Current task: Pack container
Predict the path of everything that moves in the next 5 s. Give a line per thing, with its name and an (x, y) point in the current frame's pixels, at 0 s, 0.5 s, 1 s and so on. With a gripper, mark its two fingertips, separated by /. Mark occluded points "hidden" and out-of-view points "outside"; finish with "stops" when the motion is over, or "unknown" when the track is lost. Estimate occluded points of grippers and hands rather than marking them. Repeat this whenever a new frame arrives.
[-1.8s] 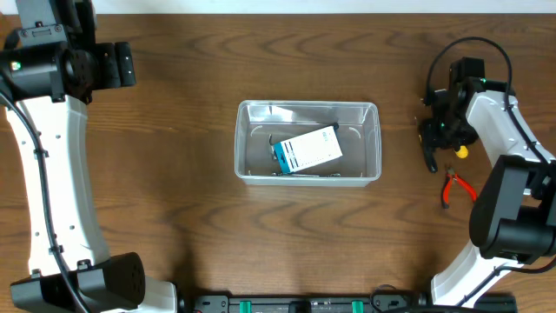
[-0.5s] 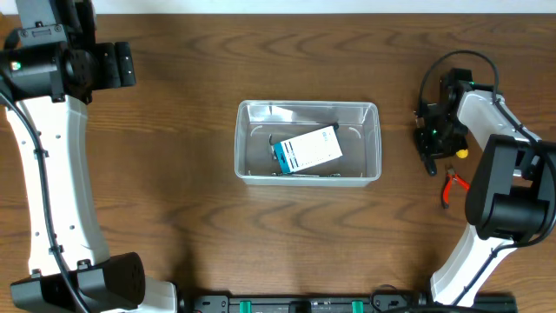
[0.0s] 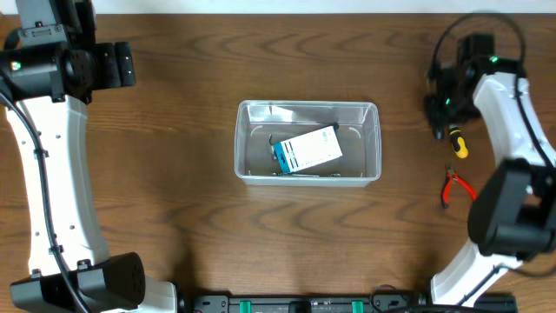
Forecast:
long black screwdriver with yellow collar: (435, 111) (384, 82) (355, 115) (326, 147) (318, 163) (316, 170) stops
robot's right gripper: (432, 115)/(437, 114) (379, 95)/(383, 91) (330, 135)/(331, 130) (324, 160)/(325, 156) (313, 171)/(317, 150) (357, 107)/(377, 90) (449, 113)/(475, 108) (446, 146)/(469, 143) (448, 145)/(471, 141) (445, 148)/(466, 144) (451, 148)/(460, 146)

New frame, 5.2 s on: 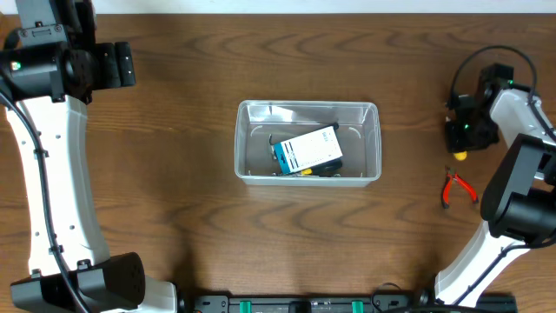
stubby yellow and black screwdriver: (455, 141) (458, 73) (361, 77) (315, 121) (303, 157) (308, 176) (310, 181) stops
robot's right gripper: (453, 147)/(463, 146) (447, 80)/(457, 77) (354, 89)/(362, 83) (299, 132)/(303, 123) (308, 170)/(312, 162) (309, 185)/(318, 164) (310, 139)/(335, 108) (400, 101)/(442, 96) (429, 94)/(473, 94) (427, 126)/(473, 126) (435, 170)/(475, 179)

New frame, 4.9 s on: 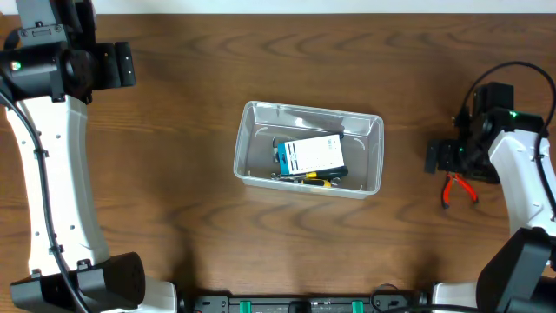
red-handled pliers: (456, 186) (456, 186) (456, 186) (456, 186) (456, 186) (457, 184) (457, 183) (464, 155) (454, 99) (370, 95) (326, 125)
robot's right gripper: (430, 167)/(474, 175) (438, 181)/(473, 192) (431, 183)/(463, 194) (434, 188)/(452, 194) (438, 188)/(450, 192) (442, 186)/(451, 188) (446, 187)/(448, 187) (446, 180)/(448, 181) (444, 94)/(446, 94) (353, 106)/(354, 106) (319, 138)/(319, 138)

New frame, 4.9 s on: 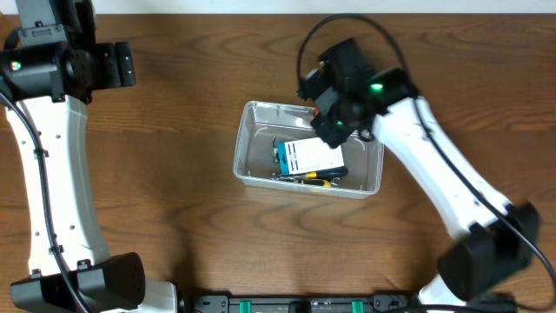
red-handled pliers: (328, 119) (318, 150) stops
robot's right gripper: (322, 131)/(323, 130) (313, 158)/(314, 157) (299, 170)/(327, 146) (367, 63)/(416, 54) (416, 54)/(468, 53) (416, 54)/(468, 53) (465, 47)/(535, 46) (474, 123)/(546, 129) (420, 167)/(474, 165) (410, 170)/(459, 170) (406, 173)/(452, 174)

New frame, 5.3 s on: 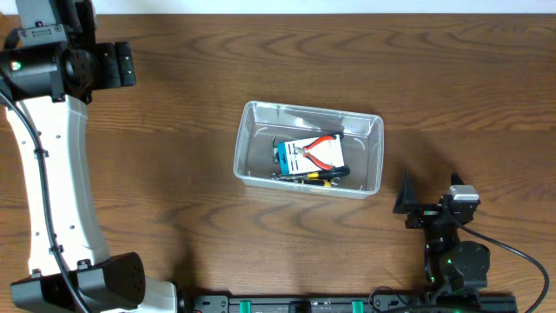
robot's left gripper: (65, 72)/(122, 66) (65, 72)/(122, 66) (65, 72)/(122, 66) (48, 70)/(110, 62) outside/(72, 139) (60, 182)/(122, 162) (116, 186)/(161, 171) (126, 190)/(168, 175) (130, 192)/(171, 177) (131, 192)/(173, 178) (131, 188)/(178, 181)

